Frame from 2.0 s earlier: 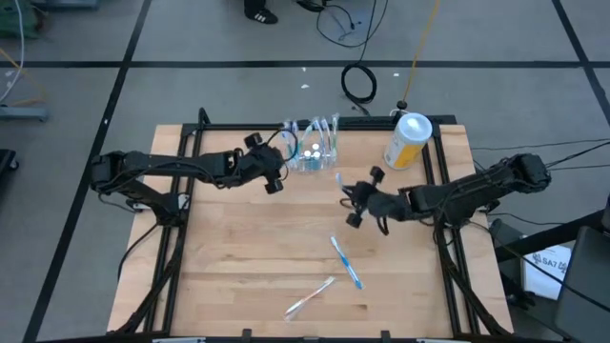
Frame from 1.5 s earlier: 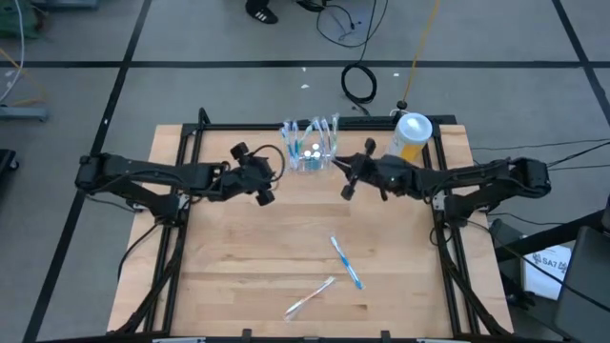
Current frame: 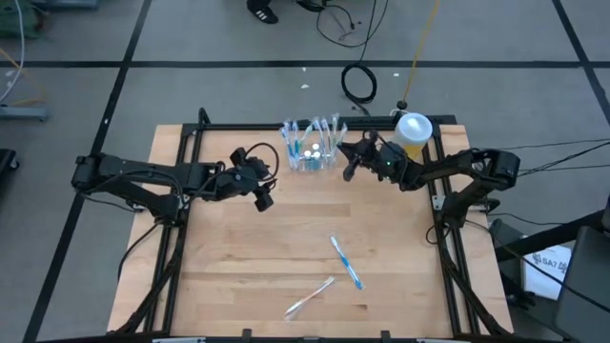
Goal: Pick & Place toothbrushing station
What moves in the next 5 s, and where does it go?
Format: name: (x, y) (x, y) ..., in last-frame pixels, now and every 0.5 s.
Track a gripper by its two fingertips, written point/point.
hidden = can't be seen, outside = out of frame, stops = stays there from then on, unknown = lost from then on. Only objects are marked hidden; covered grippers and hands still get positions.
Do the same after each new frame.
robot's left gripper: (270, 166)/(277, 178) (270, 166)/(277, 178) (270, 166)/(277, 178) (270, 166)/(277, 178) (269, 166)/(277, 178) (276, 178)/(281, 190) (314, 217)/(314, 232) (329, 247)/(327, 261) (323, 270)/(324, 286) (316, 277)/(320, 289) (316, 282)/(319, 293)
robot's right gripper: (337, 144)/(338, 144) (338, 148)/(338, 147) (334, 147)/(335, 146) (331, 150)/(331, 149) (328, 150)/(332, 145) (330, 146)/(335, 140) (327, 156)/(331, 149) (327, 157)/(331, 151) (322, 195)/(324, 188) (331, 226)/(331, 219) (331, 228)/(331, 220)

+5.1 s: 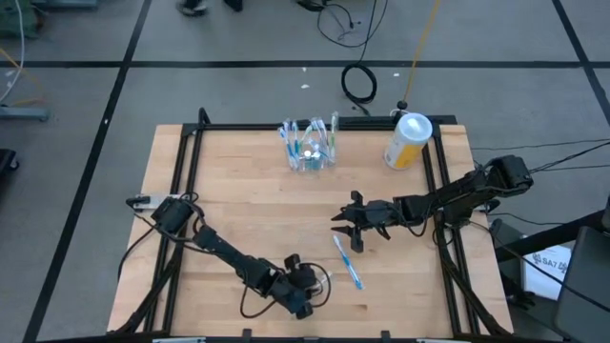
white and orange toothbrush: (311, 293) (309, 283) (297, 227) (297, 180) (315, 146) (308, 131) (294, 132) (296, 137) (297, 144) (295, 145) (291, 146)
robot's left gripper: (316, 282)/(318, 290) (316, 275)/(316, 277) (299, 218)/(299, 218) (290, 176)/(291, 176) (317, 144)/(317, 144) (312, 130)/(312, 130) (295, 129)/(295, 129) (298, 130)/(298, 130) (303, 143)/(304, 143) (303, 147)/(303, 147) (295, 146)/(295, 146)
robot's right gripper: (331, 228)/(331, 220) (331, 228)/(332, 220) (332, 228)/(332, 220) (332, 228)/(333, 220) (332, 226)/(332, 218) (332, 226)/(332, 218) (331, 226)/(331, 218) (330, 214)/(330, 206) stops

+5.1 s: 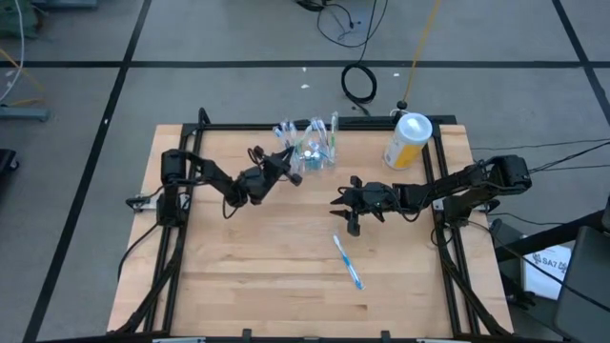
robot's left gripper: (294, 147)/(295, 148) (289, 150)/(289, 151) (289, 150)/(293, 153) (281, 153)/(290, 159) (296, 170)/(300, 180) (290, 186)/(292, 195) (291, 198)/(293, 207) stops
robot's right gripper: (330, 211)/(330, 203) (330, 211)/(330, 203) (330, 211)/(330, 203) (328, 208)/(330, 201) (329, 209)/(330, 202) (328, 230)/(329, 223) (348, 238)/(351, 232) (347, 244)/(350, 238) (341, 250)/(343, 244) (337, 252)/(339, 247) (335, 250)/(335, 249)

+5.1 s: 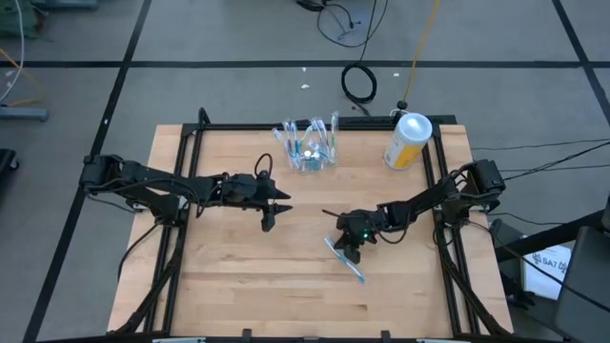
blue and white toothbrush: (344, 259) (326, 213) (327, 188) (328, 163) (329, 143) (328, 146) stops
robot's left gripper: (291, 198)/(292, 207) (288, 193)/(289, 203) (288, 193)/(289, 204) (288, 193)/(289, 204) (289, 193)/(289, 204) (289, 192)/(289, 203) (289, 192)/(289, 203) (277, 181)/(278, 192) (244, 171)/(246, 182) (230, 173)/(233, 184) (231, 177)/(234, 188)
robot's right gripper: (334, 248)/(334, 248) (323, 211)/(323, 211) (336, 139)/(336, 139) (334, 128)/(334, 128) (330, 144)/(330, 144) (333, 148)/(333, 148) (331, 149)/(334, 145) (343, 157)/(347, 150) (366, 194)/(366, 187) (384, 202)/(384, 202) (384, 205)/(384, 205)

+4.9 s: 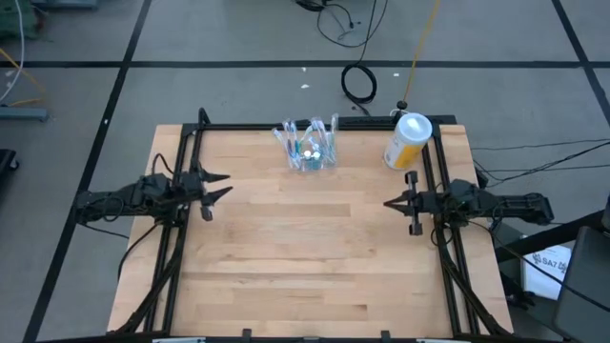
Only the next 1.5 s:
robot's left gripper: (231, 177)/(234, 188) (235, 178)/(238, 188) (240, 190)/(240, 201) (240, 190)/(240, 201)

